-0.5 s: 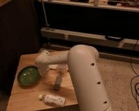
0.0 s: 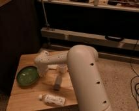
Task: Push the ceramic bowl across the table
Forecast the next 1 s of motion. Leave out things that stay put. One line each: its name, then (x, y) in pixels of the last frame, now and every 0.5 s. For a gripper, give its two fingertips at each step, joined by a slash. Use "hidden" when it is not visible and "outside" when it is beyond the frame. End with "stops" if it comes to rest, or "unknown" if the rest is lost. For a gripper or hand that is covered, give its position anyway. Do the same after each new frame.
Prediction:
green ceramic bowl: (28, 76) (26, 77) (18, 78)
robot gripper: (41, 77)/(42, 75) (39, 77)/(40, 75) (31, 79)/(32, 77)

